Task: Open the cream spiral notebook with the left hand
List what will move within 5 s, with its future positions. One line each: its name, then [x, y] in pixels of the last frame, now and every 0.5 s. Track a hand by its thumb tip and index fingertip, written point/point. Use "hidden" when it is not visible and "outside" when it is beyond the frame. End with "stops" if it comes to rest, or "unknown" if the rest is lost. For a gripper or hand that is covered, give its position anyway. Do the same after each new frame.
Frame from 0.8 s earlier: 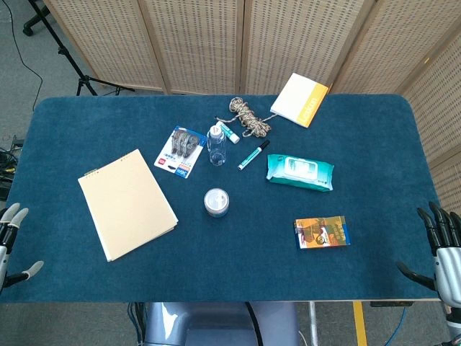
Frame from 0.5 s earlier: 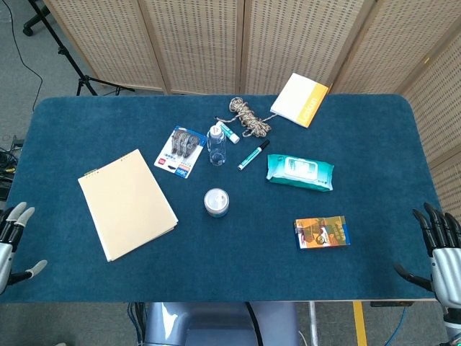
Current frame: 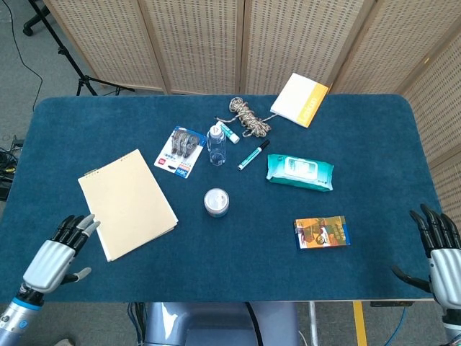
cream spiral notebook: [127, 204] [127, 204] [127, 204] [127, 204] [127, 203] [127, 202] [127, 201] [127, 201] [125, 216] [125, 226] [118, 221]
left robot hand: [90, 270]/[99, 223] [100, 268]/[110, 230] [108, 266]/[118, 235] [110, 262]/[119, 234] [111, 261]/[119, 233] [111, 258]/[119, 233] [110, 254]/[116, 238] [108, 251]/[112, 243] [106, 264]/[111, 257] [100, 260]/[104, 254] [75, 208]/[74, 200]

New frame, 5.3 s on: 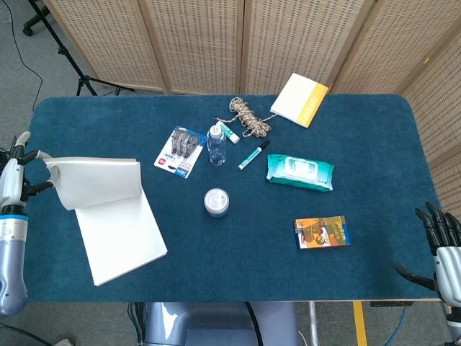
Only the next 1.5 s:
cream spiral notebook: [111, 214] [91, 187] [103, 196] [103, 196]
left robot hand: [55, 169]/[51, 158] [10, 141]/[4, 133] [47, 144]/[1, 133] [61, 188]/[32, 136]

